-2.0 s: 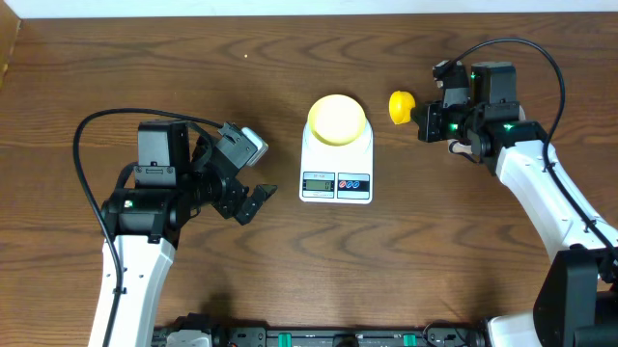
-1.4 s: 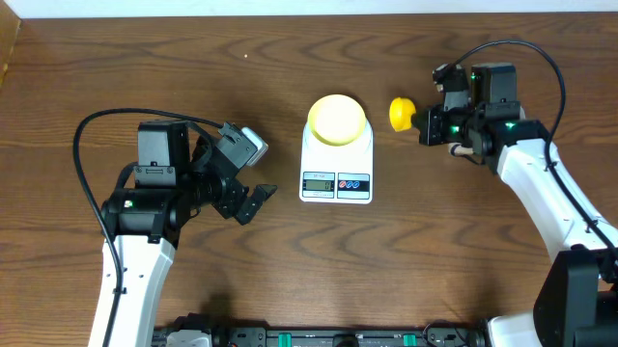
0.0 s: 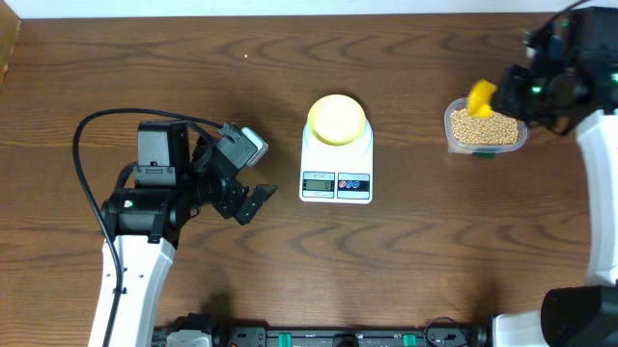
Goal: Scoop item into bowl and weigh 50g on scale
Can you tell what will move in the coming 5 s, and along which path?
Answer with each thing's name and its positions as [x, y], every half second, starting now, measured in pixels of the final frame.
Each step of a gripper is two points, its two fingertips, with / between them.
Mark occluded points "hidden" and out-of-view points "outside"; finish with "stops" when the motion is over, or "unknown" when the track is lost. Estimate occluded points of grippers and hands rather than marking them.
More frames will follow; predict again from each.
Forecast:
yellow measuring scoop: [485, 98] [522, 110] [529, 117] [501, 104] [500, 114] [509, 107] [511, 112] [510, 116] [506, 120] [502, 125] [499, 125]
robot's right gripper: [494, 99]/[494, 99] [530, 106]/[530, 106] [532, 107]/[532, 107] [501, 96]/[501, 96] [497, 100]/[497, 100] [503, 96]/[503, 96] [506, 101]/[506, 101] [506, 110]/[506, 110] [508, 110]/[508, 110] [494, 118]/[494, 118] [495, 121]/[495, 121]

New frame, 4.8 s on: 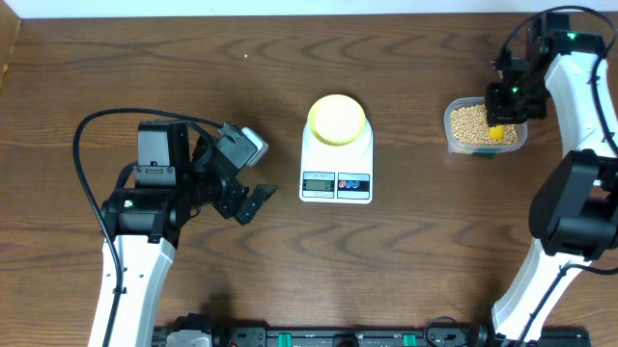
yellow measuring scoop: [497, 126] [501, 123] [502, 122] [514, 119] [517, 114] [483, 103] [443, 94] [381, 94] [363, 96] [355, 100] [354, 98]
robot's right gripper: [490, 122]/[490, 122] [503, 120]/[503, 120] [507, 118]/[507, 118] [530, 123]/[530, 123] [545, 114]/[545, 114] [531, 107]/[531, 107] [466, 92]/[466, 92] [398, 89]/[398, 89] [369, 104]/[369, 104] [363, 99]/[363, 99] [364, 96]/[364, 96]

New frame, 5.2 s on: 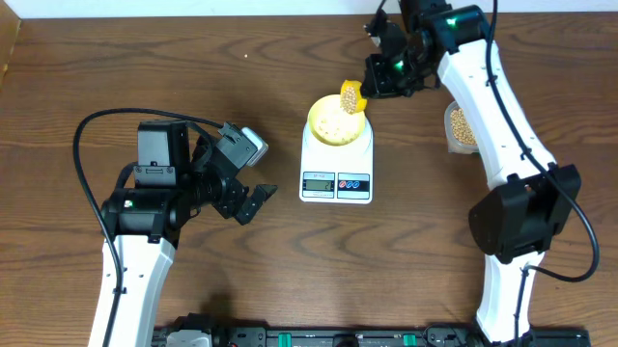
yellow measuring scoop: [354, 95] [351, 101] [347, 103] [371, 76] [475, 81] [513, 118] [506, 119] [500, 118] [494, 121] stops
robot's right gripper: [363, 92]/[363, 92] [354, 100]/[354, 100] [345, 96]/[345, 96] [371, 68]/[371, 68] [492, 74]/[492, 74] [519, 112]/[519, 112] [507, 111]/[507, 111] [504, 112]/[504, 112] [497, 119]/[497, 119] stops

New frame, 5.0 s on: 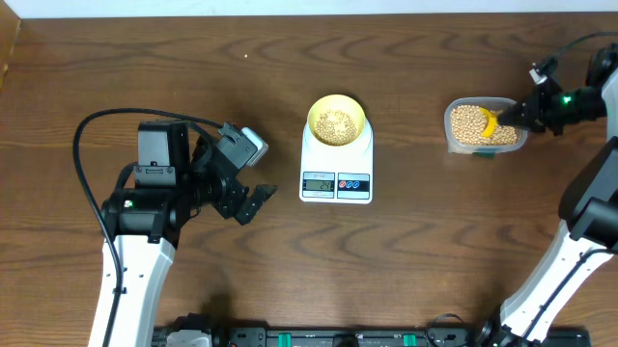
yellow measuring scoop: [491, 121] [508, 121] [516, 118] [512, 108] [472, 98] [412, 98] [384, 103] [364, 109] [348, 112] [349, 105] [347, 99]
robot's right gripper: [501, 120]/[501, 120] [531, 121]/[531, 121] [541, 121]/[541, 121] [537, 112]/[537, 112] [496, 101]/[496, 101] [435, 98]/[435, 98] [386, 94]/[386, 94] [361, 100]/[361, 100] [358, 103]/[358, 103] [356, 99]/[356, 99] [348, 93]/[348, 93]

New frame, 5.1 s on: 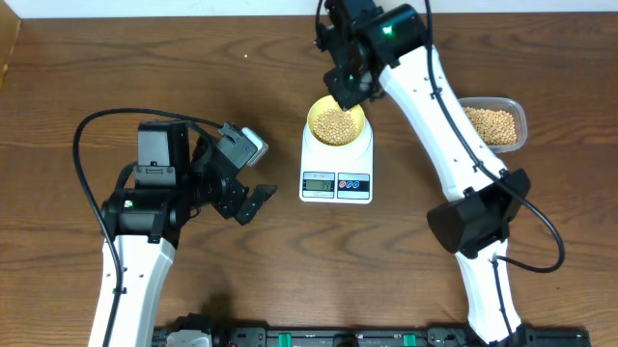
yellow measuring scoop: [347, 98] [345, 98] [378, 71] [429, 41] [398, 54] [333, 91] [337, 107] [343, 108] stops
robot's right gripper: [348, 93]/[348, 93] [348, 92]/[348, 92] [379, 72]/[379, 72] [470, 35]/[470, 35] [387, 49]/[387, 49] [341, 94]/[341, 94] [343, 102]/[343, 102] [347, 106]/[347, 106] [348, 113]/[348, 113] [342, 113]/[342, 113] [343, 111]/[343, 111]

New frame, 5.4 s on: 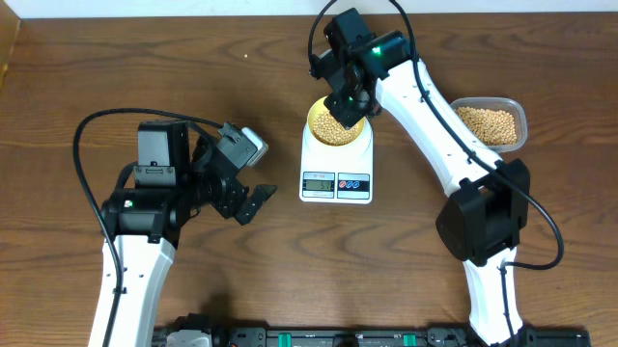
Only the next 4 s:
robot's right gripper: [344, 112]/[344, 112] [342, 113]/[342, 113] [340, 116]/[340, 116] [339, 120]/[339, 120] [335, 124]/[335, 124] [336, 122]/[336, 122] [346, 107]/[346, 107] [354, 101]/[354, 101] [375, 89]/[375, 89]

